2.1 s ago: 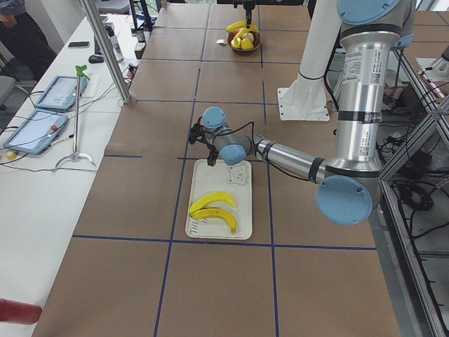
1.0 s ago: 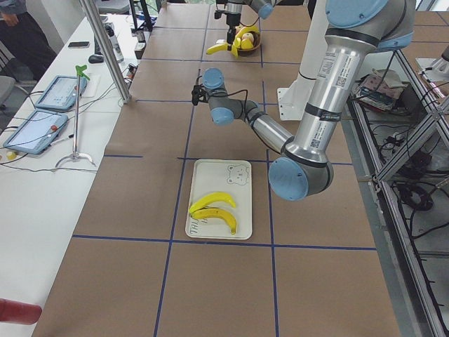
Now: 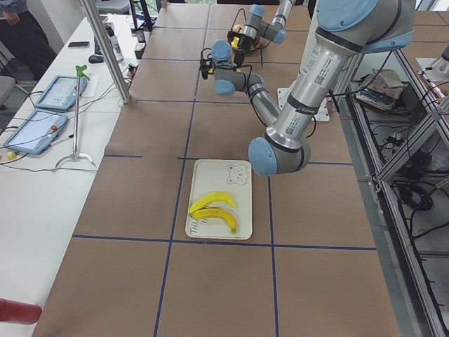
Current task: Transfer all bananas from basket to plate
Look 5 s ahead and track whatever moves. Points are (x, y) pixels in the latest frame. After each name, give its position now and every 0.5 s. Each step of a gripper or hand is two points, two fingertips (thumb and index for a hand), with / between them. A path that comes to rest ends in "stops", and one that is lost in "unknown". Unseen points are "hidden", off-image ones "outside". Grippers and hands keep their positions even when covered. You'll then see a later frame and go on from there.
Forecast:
yellow banana: (224, 68) (226, 69) (227, 70) (229, 71) (229, 71) (228, 72) (225, 77) (222, 82) (215, 95) (221, 110) (228, 125)
hand on the left: (18, 19)/(15, 25) outside outside outside outside (24, 27)/(25, 31) (25, 33)/(24, 37) (26, 39)/(24, 44) (24, 48)/(21, 52) stops
hand on the right: outside outside outside (25, 15)/(34, 20) (42, 14)/(48, 17) (56, 13)/(59, 16) (53, 15)/(56, 19) (50, 18)/(52, 22) (47, 20)/(50, 24) (51, 19)/(55, 23) (56, 18)/(59, 21)
robot's left gripper: (226, 88)/(224, 71) (225, 80)/(222, 64) (226, 79)/(223, 64) (226, 78)/(223, 66) (226, 76)/(224, 68) (226, 75)/(224, 69) (226, 76)/(225, 70) (224, 78)/(223, 73) (210, 97)/(209, 92) (213, 111)/(211, 107) (224, 133)/(223, 128)
robot's right gripper: (233, 72)/(235, 73) (238, 75)/(238, 77) (239, 75)/(240, 77) (238, 74)/(239, 76) (238, 74)/(239, 76) (239, 74)/(239, 76) (239, 72)/(240, 75) (238, 70)/(240, 74) (233, 59)/(238, 58) (230, 52)/(234, 46) (233, 39)/(235, 31)

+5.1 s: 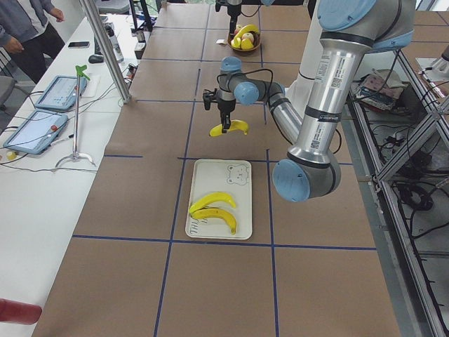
yellow banana: (229, 127) (223, 141) (217, 159) (212, 181) (210, 190) stops
hand on the left: (22, 47)/(20, 52) (34, 36)/(33, 40) (43, 30)/(41, 35) (49, 27)/(48, 32) (53, 26)/(52, 31) outside outside outside outside outside outside
hand on the right: (56, 18)/(60, 21) (74, 14)/(78, 18) outside outside outside outside outside outside outside outside outside
robot's left gripper: (224, 135)/(223, 131) (216, 148)/(213, 144) (208, 173)/(204, 168) (204, 194)/(200, 189) (202, 198)/(196, 192) (206, 196)/(195, 181) (210, 170)/(204, 153) (215, 145)/(217, 129) (225, 131)/(227, 115) (226, 129)/(228, 113) (226, 126)/(228, 111)
robot's right gripper: (233, 38)/(235, 29) (234, 32)/(235, 24) (234, 32)/(235, 24) (234, 32)/(235, 24) (234, 31)/(235, 23) (234, 31)/(235, 23) (234, 28)/(235, 20) (241, 18)/(239, 10) (245, 16)/(243, 9) (245, 23)/(243, 17) (249, 27)/(247, 21)

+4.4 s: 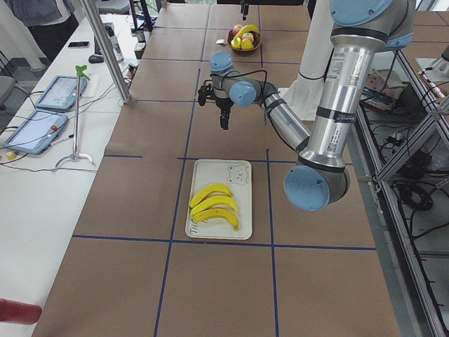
yellow banana: (246, 31) (246, 31) (246, 30) (244, 29) (243, 28) (241, 27) (232, 20) (227, 30) (224, 44) (220, 58) (226, 65)
robot's left gripper: (226, 129)/(228, 114) (226, 127)/(228, 112) (226, 126)/(228, 111) (226, 126)/(228, 111) (226, 127)/(228, 112) (227, 127)/(229, 111) (229, 123)/(231, 107) (233, 110)/(234, 95) (236, 100)/(238, 85) (231, 89)/(230, 73) (226, 79)/(222, 63)
robot's right gripper: (245, 22)/(243, 15) (247, 25)/(245, 20) (252, 30)/(249, 25) (252, 33)/(250, 29) (252, 33)/(250, 30) (248, 26)/(247, 24) (240, 21)/(239, 19) (231, 28)/(231, 27) (227, 43)/(227, 42) (231, 59)/(232, 59) (240, 69)/(240, 70)

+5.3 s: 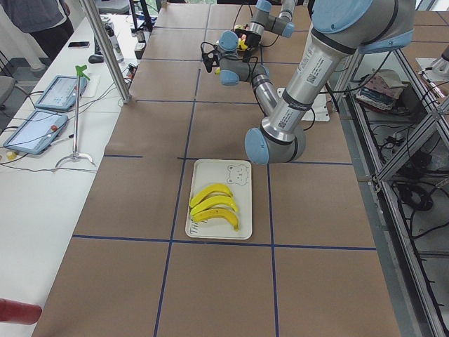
yellow banana: (230, 70) (231, 71) (232, 72) (232, 72) (232, 72) (232, 72) (232, 72) (232, 73) (230, 79) (227, 94) (222, 109)
robot's left gripper: (224, 77)/(218, 62) (223, 79)/(218, 64) (225, 79)/(220, 67) (225, 79)/(221, 68) (224, 79)/(221, 70) (224, 79)/(221, 71) (224, 77)/(222, 71) (224, 77)/(221, 71) (219, 85)/(217, 79) (216, 101)/(214, 95) (211, 118)/(208, 113)
robot's right gripper: (244, 73)/(244, 73) (245, 74)/(245, 75) (245, 74)/(245, 75) (245, 74)/(245, 75) (244, 74)/(245, 75) (244, 74)/(244, 75) (243, 73)/(244, 74) (242, 69)/(243, 71) (240, 63)/(242, 63) (234, 55)/(238, 52) (229, 44)/(232, 38)

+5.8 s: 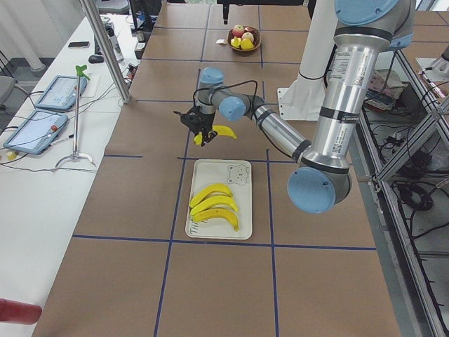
yellow banana: (215, 133) (206, 164) (206, 176) (208, 184) (208, 186) (208, 187) hidden hidden hidden hidden hidden
robot's left gripper: (203, 154)/(196, 149) (193, 179)/(187, 174) (191, 192)/(185, 187) (197, 195)/(186, 187) (208, 192)/(194, 179) (205, 199)/(197, 182) (200, 222)/(202, 201) (203, 242)/(211, 219) (217, 243)/(222, 218) (215, 239)/(221, 215) (214, 238)/(221, 214)
robot's right gripper: (227, 21)/(227, 13) (228, 16)/(227, 8) (228, 15)/(227, 7) (228, 15)/(227, 7) (228, 15)/(227, 7) (230, 10)/(228, 2) (237, 1)/outside (242, 1)/outside (245, 4)/outside stops

